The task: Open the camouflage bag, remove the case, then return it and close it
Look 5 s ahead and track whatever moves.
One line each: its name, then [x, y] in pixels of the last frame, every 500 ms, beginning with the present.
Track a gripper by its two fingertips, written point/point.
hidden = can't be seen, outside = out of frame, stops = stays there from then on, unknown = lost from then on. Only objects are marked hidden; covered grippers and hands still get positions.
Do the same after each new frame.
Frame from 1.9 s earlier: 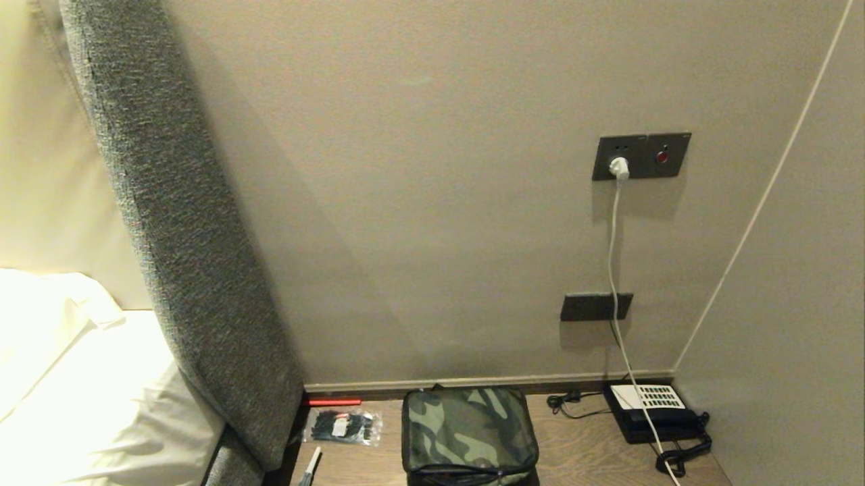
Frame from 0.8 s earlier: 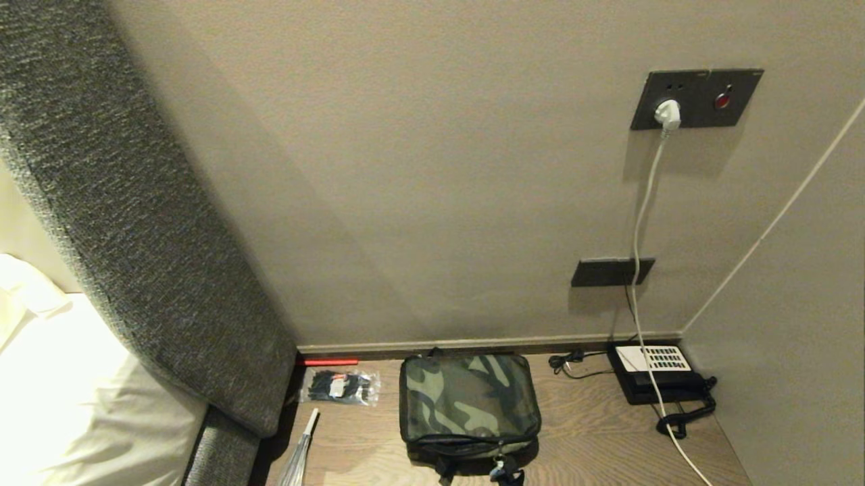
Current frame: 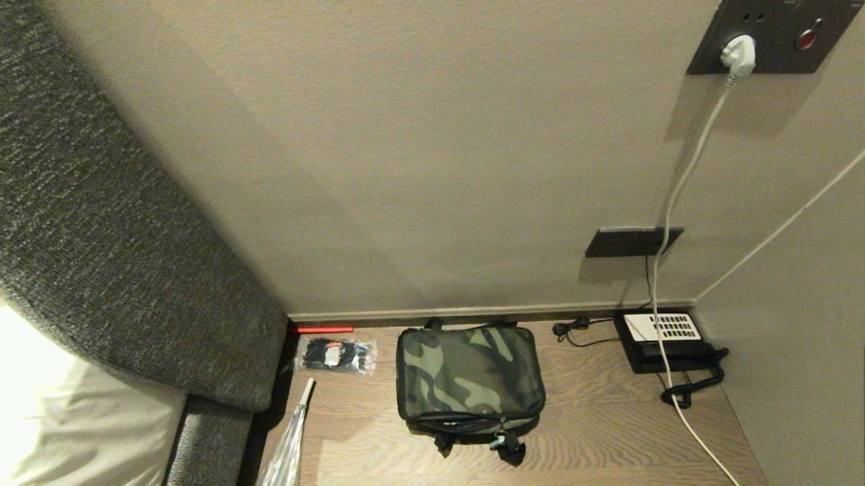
camouflage bag: [470, 382] [472, 367] [472, 351] [473, 336] [475, 324] [476, 320] [476, 320] [476, 302] [474, 279] stops

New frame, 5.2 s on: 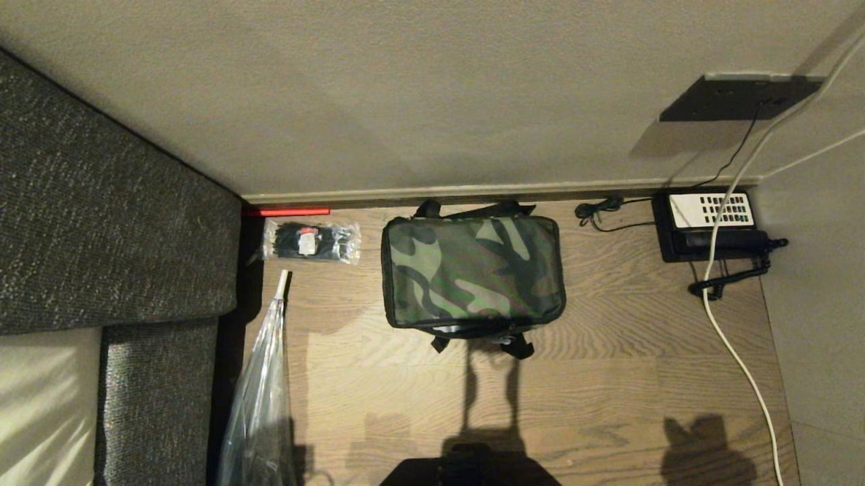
robot's right gripper: outside outside [819, 410]/[820, 410] [812, 399]/[813, 399] [633, 322]/[635, 322] [578, 368]/[579, 367] [566, 357]/[567, 356] [554, 360]/[554, 360] [530, 357]/[554, 352] [513, 376]/[554, 367] [508, 376]/[556, 366]

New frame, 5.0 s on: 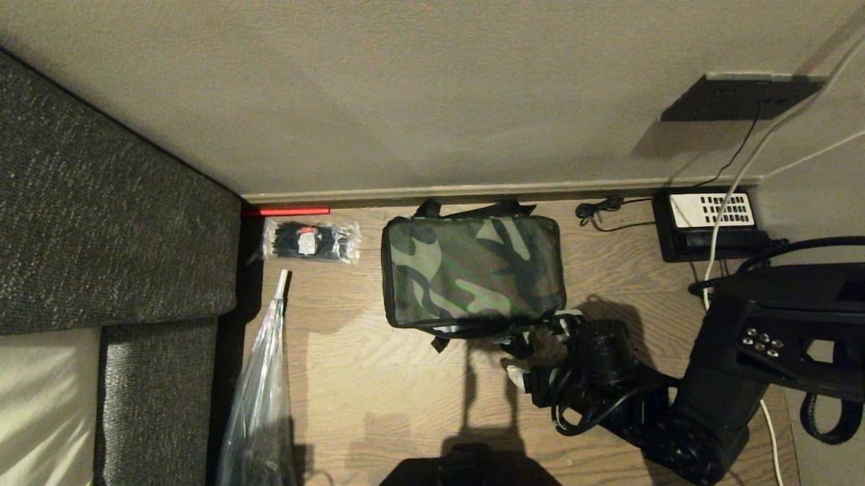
robot's right gripper: [508, 376]/[556, 366] [490, 353]/[539, 353] [475, 345]/[522, 343] [480, 342]/[514, 340] [496, 340]/[497, 340] [502, 347]/[503, 347] [513, 350]/[514, 350] [520, 348]/[521, 348] [529, 342]/[542, 341] [515, 344]/[550, 339] [511, 344]/[554, 338]

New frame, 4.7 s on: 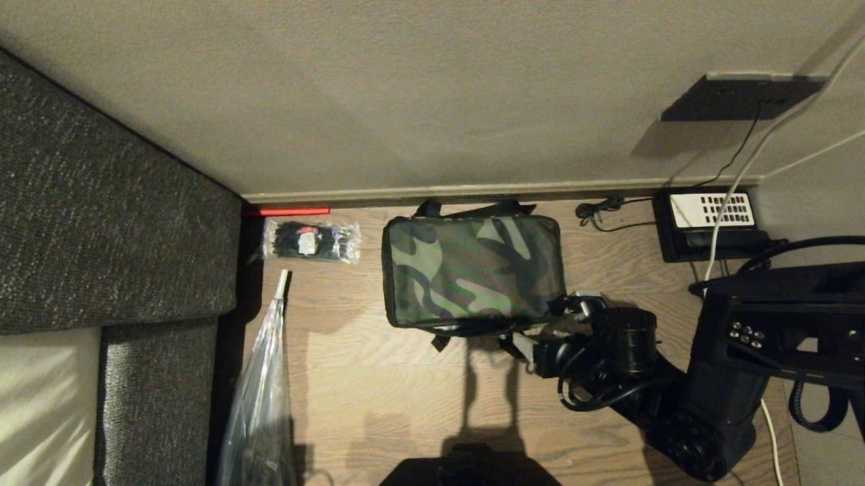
robot's right gripper: [513, 344]/[552, 338] [510, 344]/[555, 338] [483, 348]/[526, 345] [455, 345]/[497, 346] [455, 348]/[497, 348] [479, 361]/[521, 353] [477, 354]/[519, 346] [474, 345]/[516, 339] [488, 335]/[501, 333] stops

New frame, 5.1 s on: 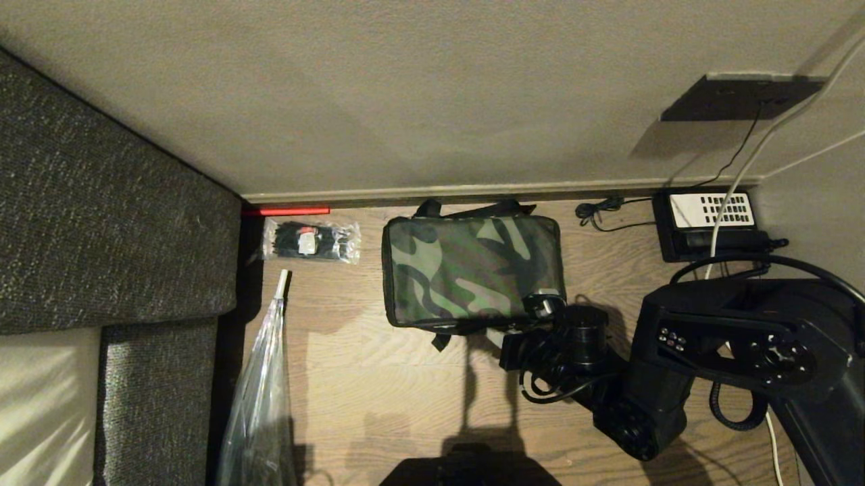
robot's right gripper: [490, 338]/[500, 336] [494, 348]/[504, 347] [509, 359]/[520, 356] [510, 354]/[521, 351] [540, 357]/[551, 354] [556, 358]/[567, 355] [561, 352]/[571, 348] [563, 344]/[573, 341] [563, 340]/[574, 337] [571, 338]/[581, 335] [575, 333]/[585, 330]

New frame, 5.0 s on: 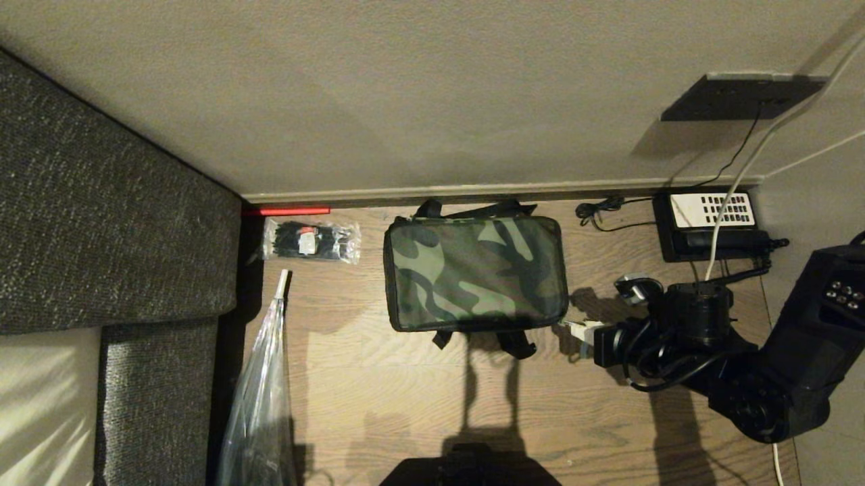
robot's right gripper: [575, 333]/[585, 330] [578, 329]/[588, 326] [578, 326]/[588, 324] [578, 326]/[588, 323] [578, 326]/[588, 323] [585, 314]/[596, 312] [587, 308]/[598, 305] [586, 297]/[597, 295] [585, 295]/[595, 293] [573, 264]/[582, 264] [569, 258]/[579, 257]

